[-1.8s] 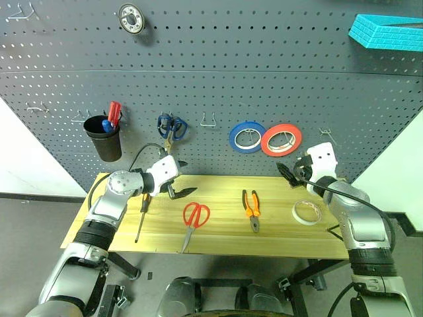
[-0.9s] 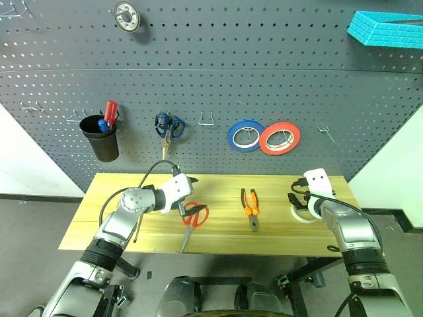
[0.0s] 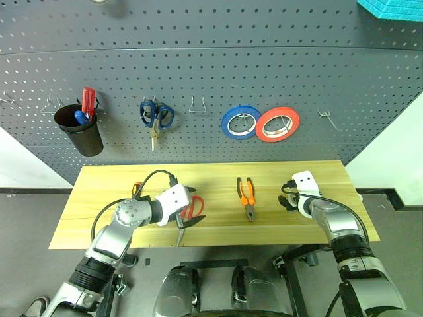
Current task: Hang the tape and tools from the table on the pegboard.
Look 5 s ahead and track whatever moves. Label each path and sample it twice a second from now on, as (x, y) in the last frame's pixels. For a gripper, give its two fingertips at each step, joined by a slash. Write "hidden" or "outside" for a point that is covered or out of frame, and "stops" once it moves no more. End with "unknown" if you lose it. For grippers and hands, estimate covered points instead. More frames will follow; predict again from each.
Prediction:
white tape roll: hidden hidden hidden hidden (319, 188) (337, 174) (348, 152) (344, 131) (340, 124) (334, 125) (328, 127)
left gripper: (196, 190)/(206, 216) (194, 190)/(204, 215) (193, 186)/(203, 212) (196, 184)/(206, 211) (204, 179)/(215, 207) (212, 172)/(225, 201) (216, 166)/(231, 195) (218, 161)/(234, 189) (218, 157)/(235, 185) (217, 155)/(234, 183) (216, 152)/(234, 181)
right gripper: (278, 197)/(307, 192) (277, 200)/(305, 195) (288, 200)/(300, 197) (295, 198)/(300, 196) (302, 192)/(307, 190) (321, 174)/(326, 171) (329, 150)/(335, 148) (326, 128)/(332, 127) (322, 121)/(328, 120) (316, 124)/(322, 123) (309, 127)/(315, 125)

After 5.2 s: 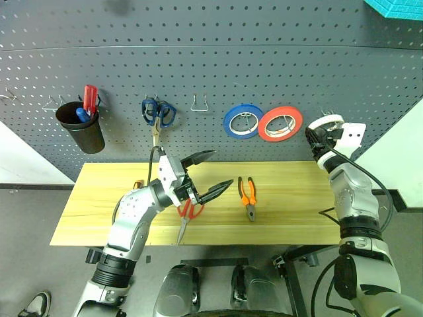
white tape roll: (326, 128) (326, 125) (326, 126) (327, 126) (328, 125) (327, 124) (328, 123) (330, 120) (332, 118) (335, 117) (338, 117)
orange and black pliers: (248, 199) (248, 199) (248, 199) (249, 199) (249, 199) (249, 198) (248, 197) (247, 195) (245, 194) (244, 189) (242, 177)
left gripper: (216, 151)/(234, 180) (212, 153)/(229, 182) (208, 156)/(225, 186) (198, 174)/(215, 201) (188, 192)/(205, 216) (189, 190)/(206, 215) (189, 191)/(206, 215) (189, 191)/(207, 216) (189, 191)/(207, 216) (189, 187)/(207, 212) (184, 174)/(205, 199)
right gripper: (307, 128)/(313, 126) (298, 138)/(320, 134) (291, 151)/(319, 145) (259, 170)/(287, 165) (227, 189)/(256, 184) (238, 196)/(256, 193) (239, 196)/(254, 193) (241, 196)/(252, 194) (242, 197)/(251, 195) (243, 193)/(251, 192) (239, 188)/(249, 186)

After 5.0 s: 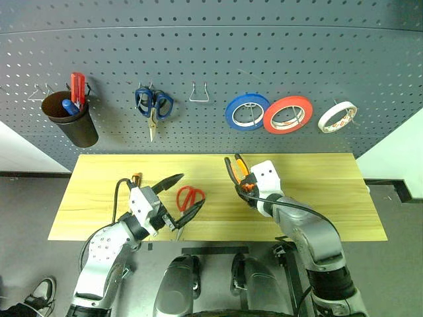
orange and black pliers: (242, 177) (217, 134) (208, 105) (198, 75) (188, 55) (188, 51) (188, 46) (193, 58) (200, 74) (199, 82) (199, 82)
left gripper: (184, 174)/(205, 199) (178, 166)/(201, 188) (175, 162)/(200, 183) (172, 159)/(198, 178) (169, 154)/(196, 172) (165, 154)/(194, 171) (161, 153)/(191, 171) (159, 153)/(190, 170) (157, 153)/(188, 170) (158, 149)/(189, 166) (159, 149)/(189, 167)
right gripper: (239, 188)/(249, 186) (210, 148)/(224, 147) (200, 119)/(215, 120) (190, 91)/(206, 93) (180, 71)/(196, 75) (180, 67)/(196, 70) (180, 62)/(196, 65) (184, 74)/(200, 77) (192, 89)/(206, 92) (185, 89)/(212, 87) (188, 105)/(217, 93)

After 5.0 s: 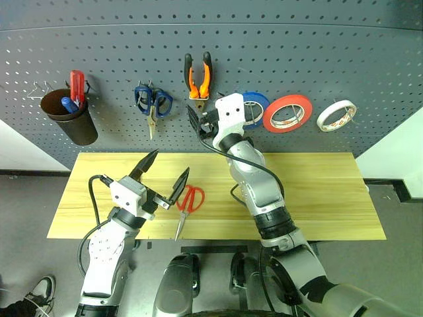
white tape roll: (336, 116) (338, 116) (343, 120) (346, 127) (349, 134) (349, 135) stops
orange and black pliers: (199, 82) (200, 82) (206, 83) (215, 87) (222, 93) (223, 94) stops
red-handled scissors: (188, 206) (188, 206) (190, 206) (194, 207) (197, 208) stops
orange and black screwdriver: (133, 195) (133, 195) (136, 194) (141, 193) (146, 194) stops
left gripper: (159, 149)/(189, 167) (162, 155)/(191, 172) (169, 164)/(195, 175) (176, 184)/(204, 192) (176, 206)/(204, 214) (175, 214)/(203, 223) (175, 213)/(204, 222) (174, 213)/(202, 222) (174, 215)/(203, 223) (179, 216)/(198, 221) (184, 217)/(193, 219)
right gripper: (188, 105)/(217, 93) (216, 137)/(245, 124) (238, 187)/(257, 167) (241, 197)/(255, 171) (241, 193)/(254, 166) (242, 193)/(257, 167) (242, 195)/(257, 170) stops

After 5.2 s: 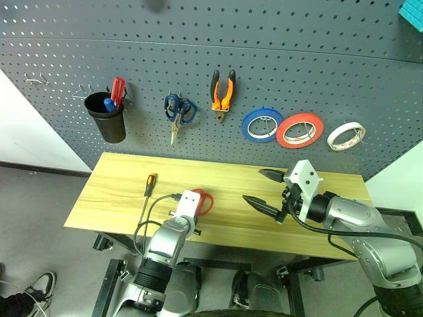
red-handled scissors: (196, 209) (198, 204) (202, 186) (209, 159) (195, 139) (175, 127) (172, 122) (175, 119) (176, 117) stops
left gripper: (186, 217)/(191, 219) (189, 212)/(193, 213) (194, 193)/(199, 194) (198, 164)/(204, 167) (184, 146)/(192, 150) (166, 137)/(174, 140) (164, 132)/(171, 134) (167, 129)/(174, 131) (165, 129)/(178, 133) (157, 140)/(184, 147) (146, 158)/(173, 164)
right gripper: (242, 195)/(258, 171) (244, 194)/(260, 169) (247, 187)/(265, 162) (251, 176)/(271, 150) (253, 172)/(274, 147) (254, 173)/(275, 148) (254, 174)/(276, 149) (255, 173)/(276, 148) (254, 171)/(276, 144) (254, 171)/(276, 145) (253, 178)/(273, 151)

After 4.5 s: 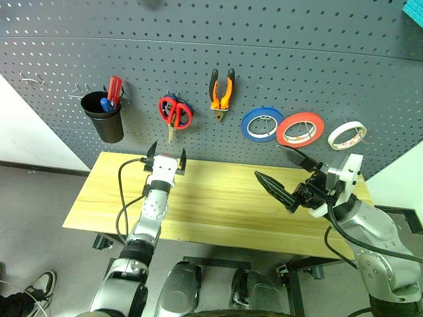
white tape roll: (347, 135) (347, 135) (348, 134) (345, 131) (339, 127) (340, 127) (341, 126) (343, 127) (352, 133) (361, 138) (367, 142)
orange and black pliers: (221, 95) (221, 94) (221, 93) (217, 91) (210, 89) (211, 88) (211, 88) (213, 88) (223, 90) (233, 92) (239, 93)
red-handled scissors: (174, 118) (174, 116) (174, 114) (170, 113) (163, 113) (164, 113) (164, 112) (166, 112) (175, 112) (184, 112) (190, 112)
orange and black screwdriver: (146, 195) (145, 195) (145, 194) (143, 193) (140, 192) (150, 185) (159, 178) (160, 156) (128, 108) (102, 68) (90, 42)
left gripper: (157, 140)/(184, 147) (146, 158)/(173, 164) (135, 175)/(163, 180) (132, 187)/(154, 190) (140, 189)/(146, 192) (150, 180)/(156, 183) (159, 172)/(166, 175) (158, 148)/(166, 152) (123, 102)/(135, 104) (95, 62)/(109, 63) (82, 33)/(97, 34)
right gripper: (254, 171)/(276, 145) (253, 178)/(273, 151) (251, 184)/(271, 158) (251, 190)/(270, 164) (252, 192)/(272, 166) (252, 182)/(272, 155) (251, 172)/(271, 144) (252, 150)/(274, 117) (250, 150)/(271, 117) (249, 152)/(268, 120) (248, 158)/(267, 128)

